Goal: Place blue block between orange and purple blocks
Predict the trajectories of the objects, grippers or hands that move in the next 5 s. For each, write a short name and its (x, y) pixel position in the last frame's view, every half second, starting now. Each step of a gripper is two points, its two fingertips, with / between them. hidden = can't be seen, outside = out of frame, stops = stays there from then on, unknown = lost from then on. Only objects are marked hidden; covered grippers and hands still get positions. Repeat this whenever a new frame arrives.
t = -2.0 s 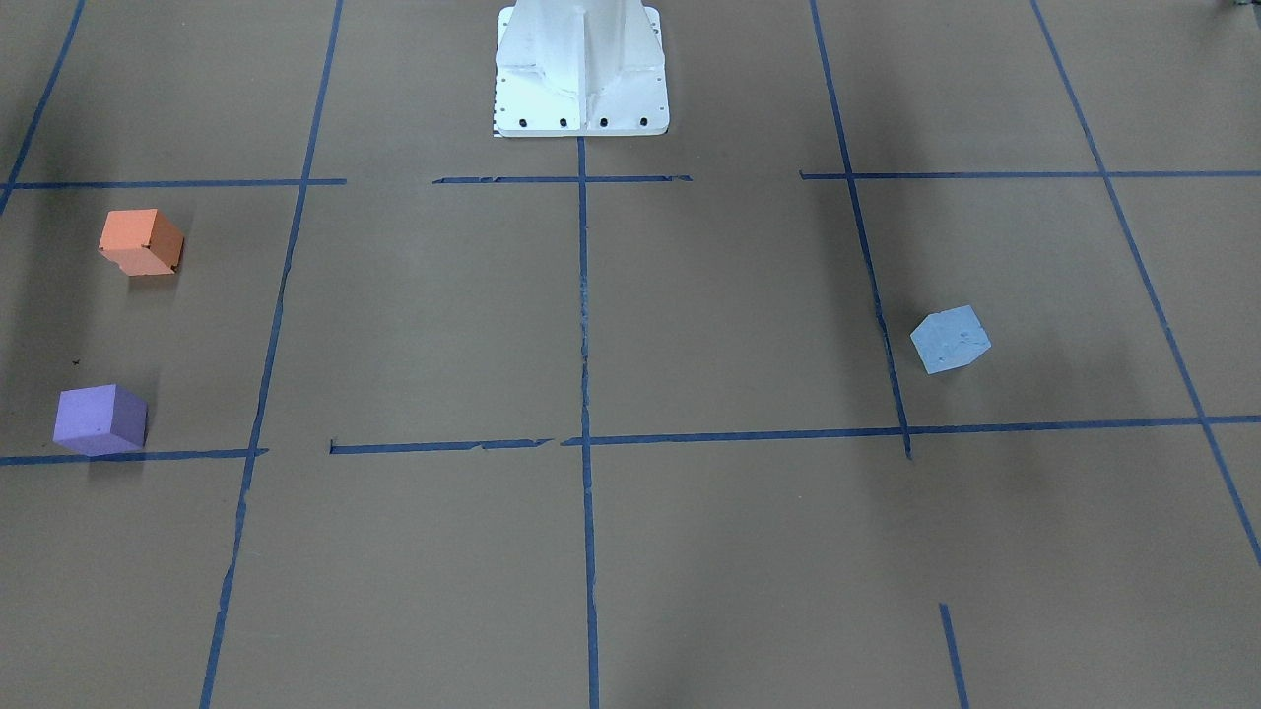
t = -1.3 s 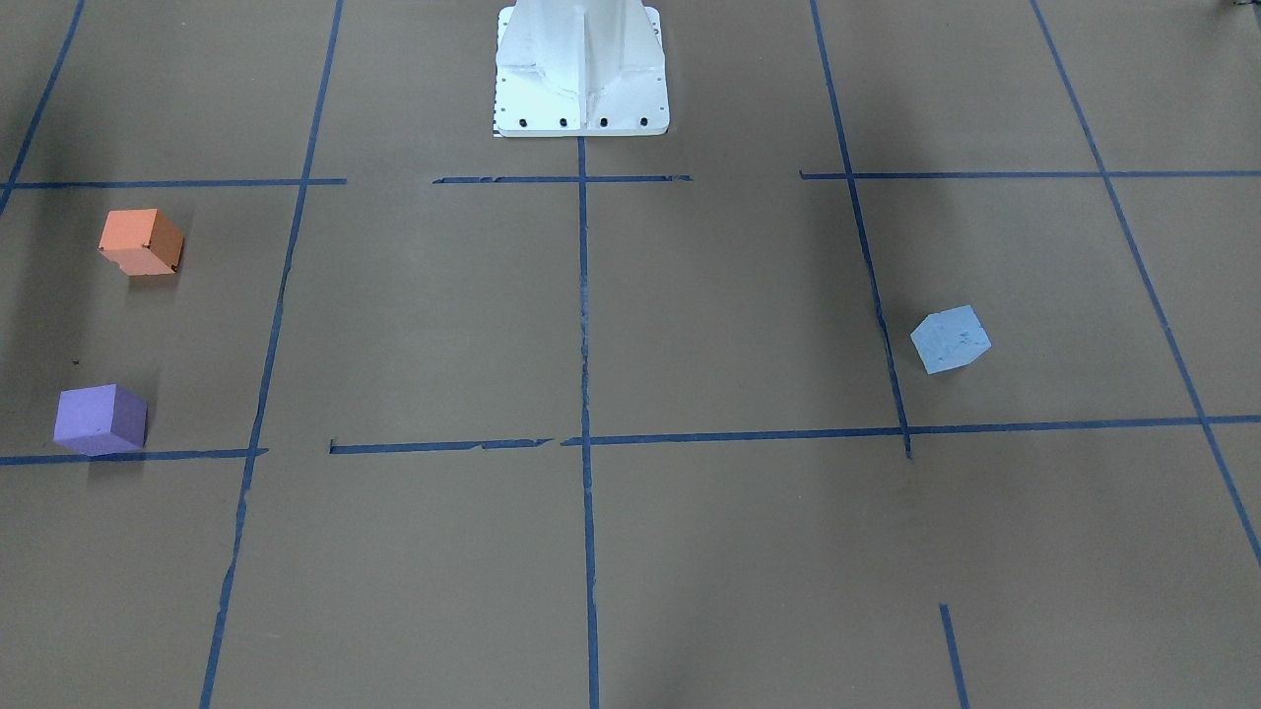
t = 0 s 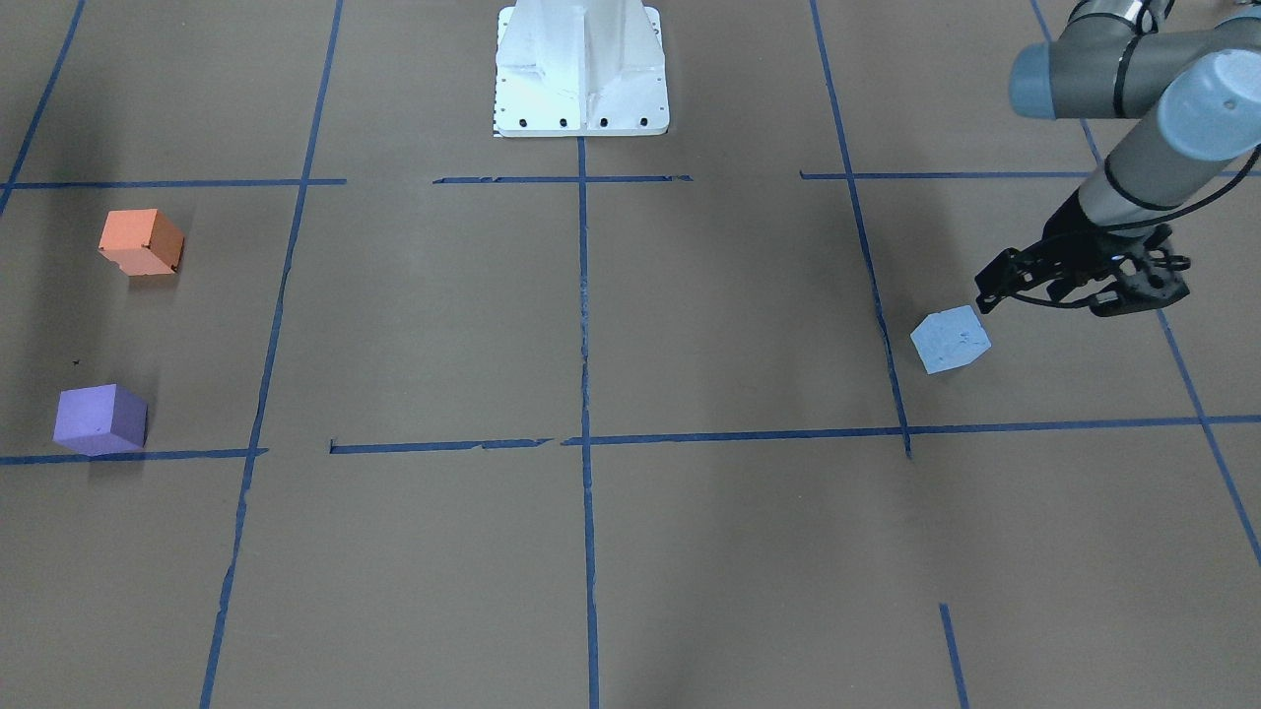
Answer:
light blue block: (950, 339) (950, 339) (950, 339) (950, 338) (950, 337) (861, 333) (744, 329) (627, 325) (584, 324) stops
robot's left gripper: (1058, 297)/(992, 307) (1016, 309)/(952, 319) (995, 321)/(931, 331) (994, 340)/(932, 349) (981, 343)/(925, 349) (917, 347)/(874, 349) (739, 338)/(694, 338) (611, 333)/(565, 335) (619, 331)/(553, 335) (759, 329)/(683, 328) (988, 328)/(906, 320)
robot's right gripper: outside outside outside outside outside outside outside outside outside outside (57, 269)/outside

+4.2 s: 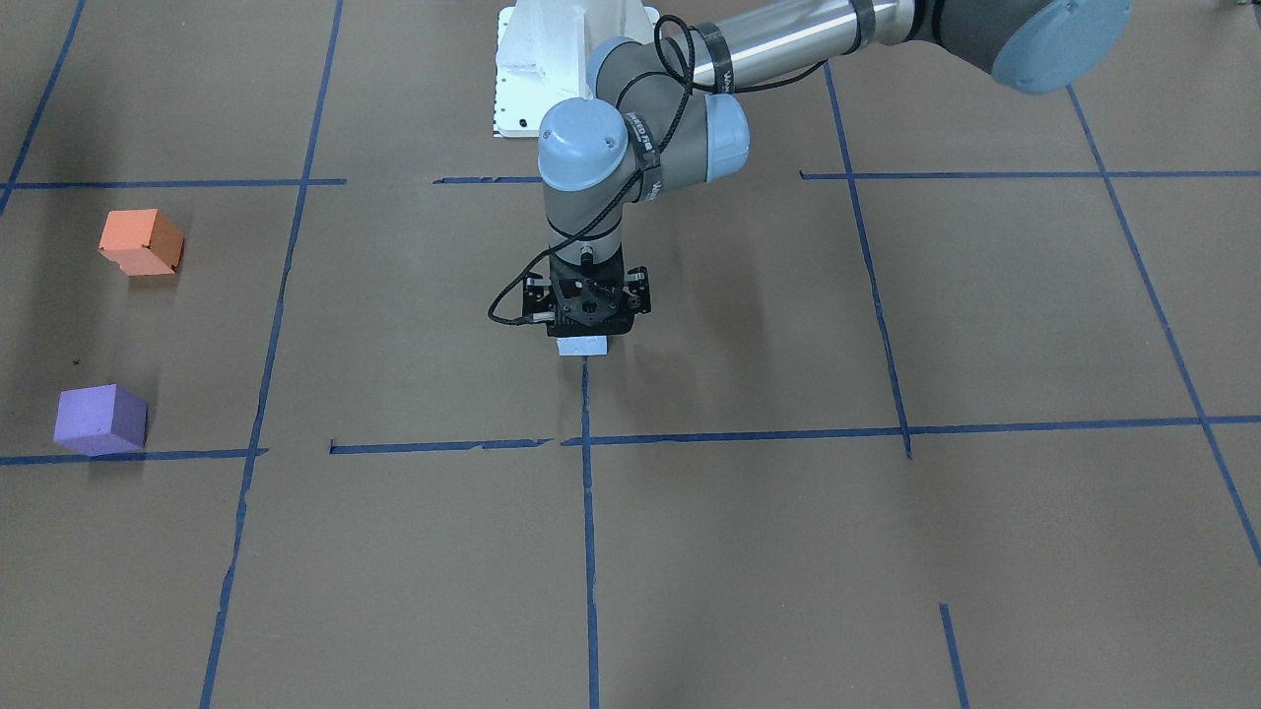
light blue block: (583, 325) (583, 325) (583, 325) (583, 325) (583, 325) (583, 325) (583, 325) (511, 326) (364, 329) (225, 326) (118, 308)
robot's left gripper: (658, 332)/(585, 337) (880, 332)/(800, 327) (1036, 319)/(954, 311) (1043, 314)/(962, 305) (1043, 313)/(962, 304) (1043, 312)/(962, 303) (1043, 311)/(962, 303) (1043, 311)/(962, 302) (1043, 301)/(961, 294) stops
robot's right gripper: outside outside (226, 289)/(138, 301) (488, 277)/(409, 280) (609, 310)/(535, 308) (618, 327)/(547, 325) (619, 339)/(550, 336) (603, 347)/(559, 346) (464, 354)/(415, 356) (238, 329)/(186, 334) (139, 306)/(89, 309)

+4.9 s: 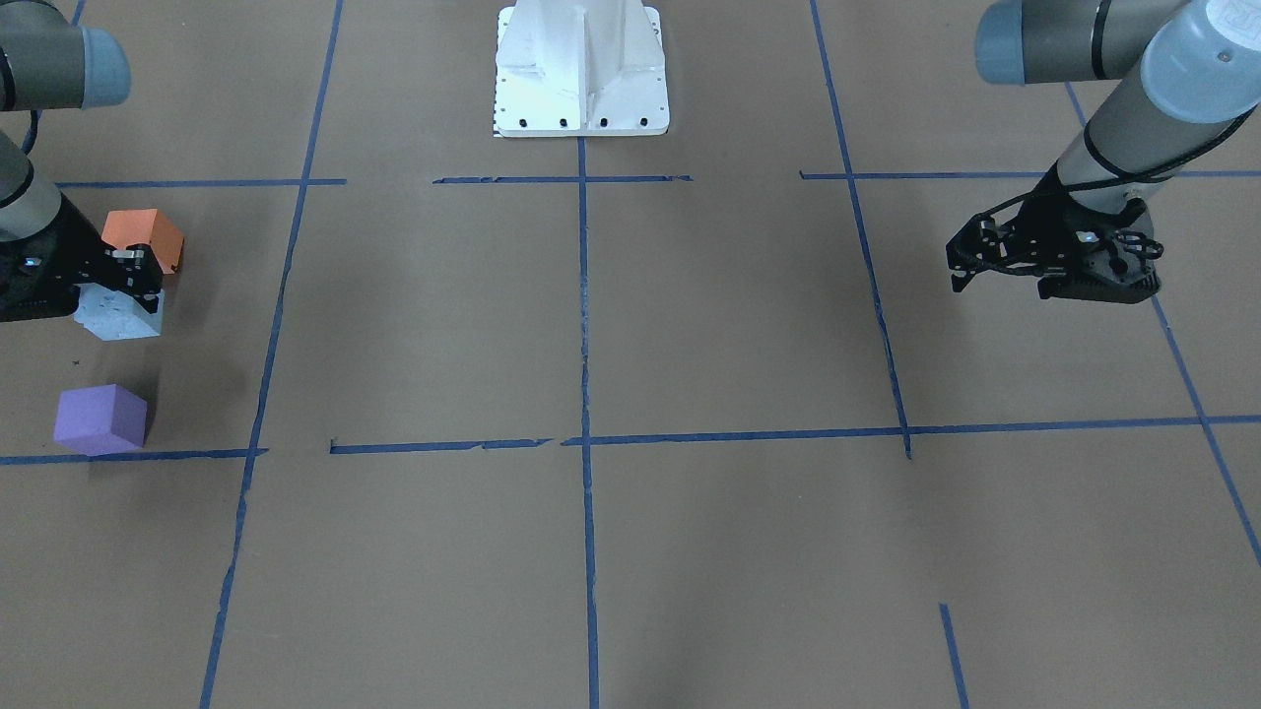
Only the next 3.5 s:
robot's left gripper: (1038, 295)/(958, 288) (1038, 295)/(958, 288) (1037, 294)/(957, 287) (1063, 283)/(983, 272) outside/(1192, 233) outside stops
robot's right gripper: (143, 307)/(93, 310) (130, 316)/(82, 319) (143, 309)/(69, 317) (27, 289)/outside outside outside stops

